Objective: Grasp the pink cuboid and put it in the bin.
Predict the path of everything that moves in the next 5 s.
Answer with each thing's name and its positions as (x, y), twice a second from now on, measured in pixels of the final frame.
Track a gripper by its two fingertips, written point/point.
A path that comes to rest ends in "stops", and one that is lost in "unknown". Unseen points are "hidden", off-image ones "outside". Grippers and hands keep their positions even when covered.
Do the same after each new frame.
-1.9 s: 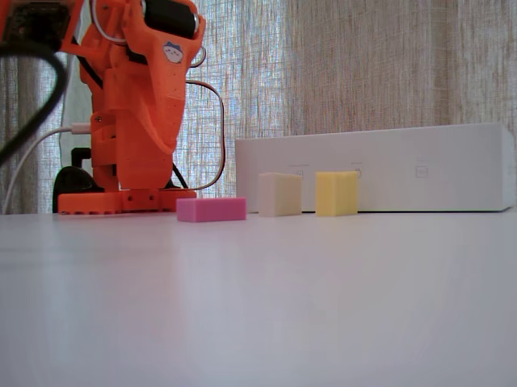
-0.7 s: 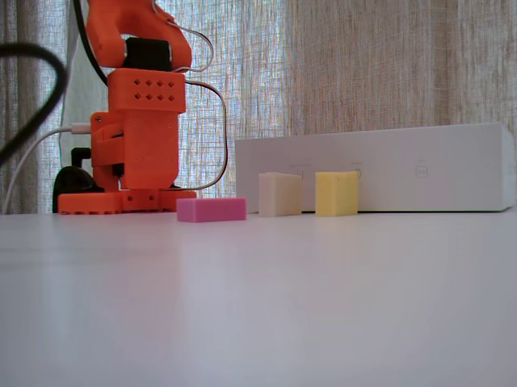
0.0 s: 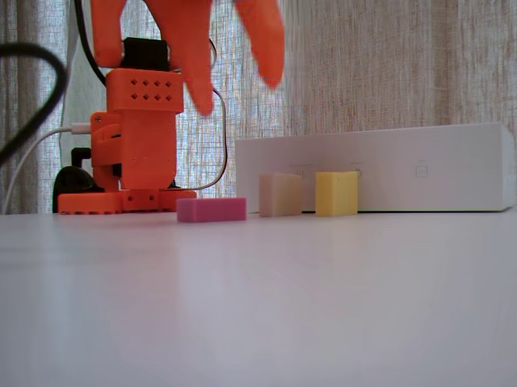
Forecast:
pink cuboid: (211, 210) (211, 210) (211, 210) hidden hidden (354, 81) hidden hidden hidden hidden hidden
orange gripper: (206, 114)/(273, 87) (182, 182)/(238, 179) (188, 210)/(246, 214) outside outside (337, 92)/(372, 80) (349, 118)/(416, 76) (302, 95)/(354, 61) (240, 57)/(263, 43) (201, 59)/(206, 57) (198, 118)/(203, 118)

